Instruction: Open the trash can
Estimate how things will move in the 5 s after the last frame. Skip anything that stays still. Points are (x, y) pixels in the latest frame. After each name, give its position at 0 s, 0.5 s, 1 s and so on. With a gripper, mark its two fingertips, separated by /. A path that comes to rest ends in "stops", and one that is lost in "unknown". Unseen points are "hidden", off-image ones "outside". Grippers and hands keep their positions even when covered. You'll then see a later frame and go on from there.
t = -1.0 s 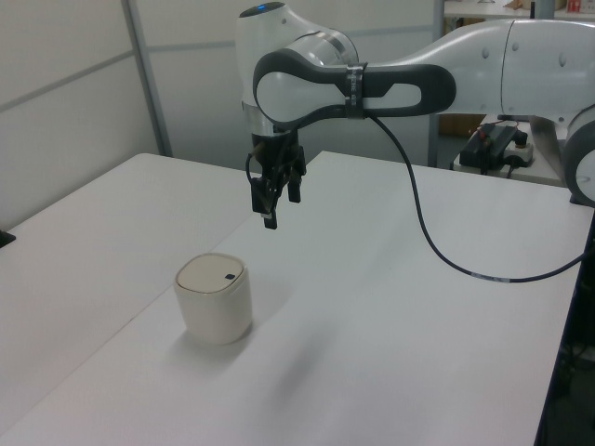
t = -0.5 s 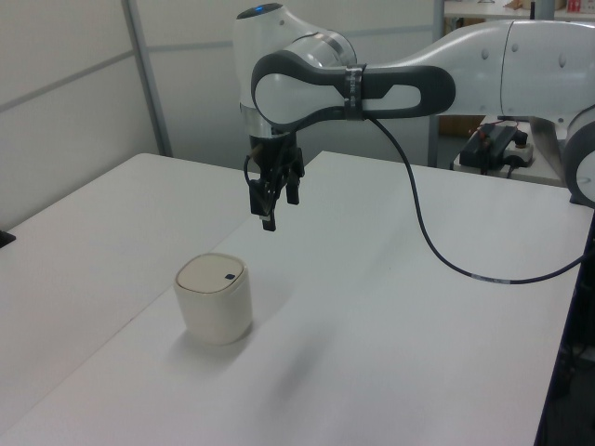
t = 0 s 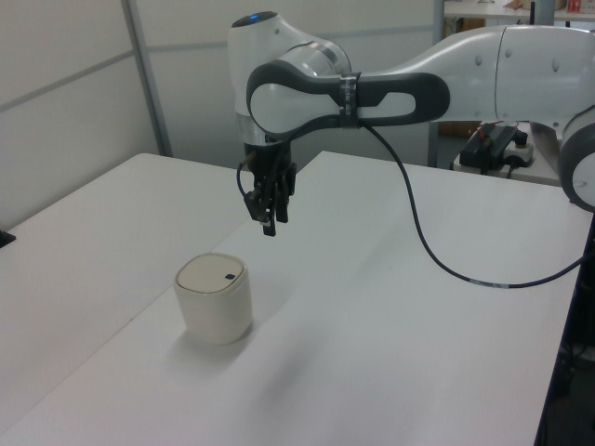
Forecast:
cream trash can lid: (210, 273) (210, 273) (210, 273) (209, 273) (209, 273) (206, 270) (191, 253) (185, 246) stops
gripper: (282, 222)/(270, 234) (246, 253)/(246, 253) (235, 273)/(235, 273) (234, 274)/(234, 274) (234, 275)/(234, 275) (233, 274)/(233, 275) (246, 232)/(234, 242) (279, 198)/(251, 220) (297, 201)/(270, 226) (302, 192)/(276, 217) (302, 192)/(276, 217)

